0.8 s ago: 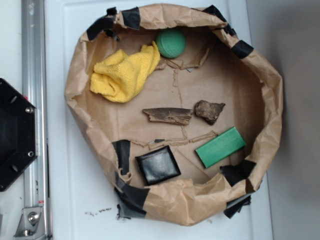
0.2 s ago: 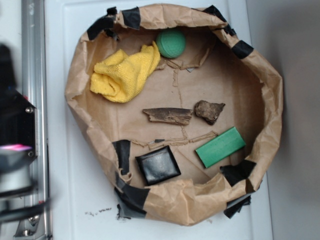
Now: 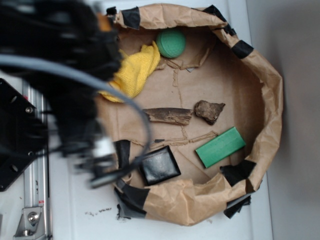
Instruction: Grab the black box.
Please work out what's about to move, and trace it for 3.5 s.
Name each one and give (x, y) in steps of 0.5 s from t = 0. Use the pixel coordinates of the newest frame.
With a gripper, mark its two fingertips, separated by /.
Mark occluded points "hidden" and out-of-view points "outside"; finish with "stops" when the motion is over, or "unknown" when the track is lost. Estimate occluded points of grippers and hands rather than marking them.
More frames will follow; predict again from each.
black box: (158, 166) (158, 166) (158, 166) (158, 166) hidden hidden (154, 158) hidden
black robot gripper: (58, 139)/(102, 127) (119, 131)/(162, 118) (135, 119)/(176, 106) (135, 154)/(179, 140) (140, 164)/(180, 151) (145, 167)/(179, 157) (140, 163)/(174, 153) (132, 119)/(168, 108)

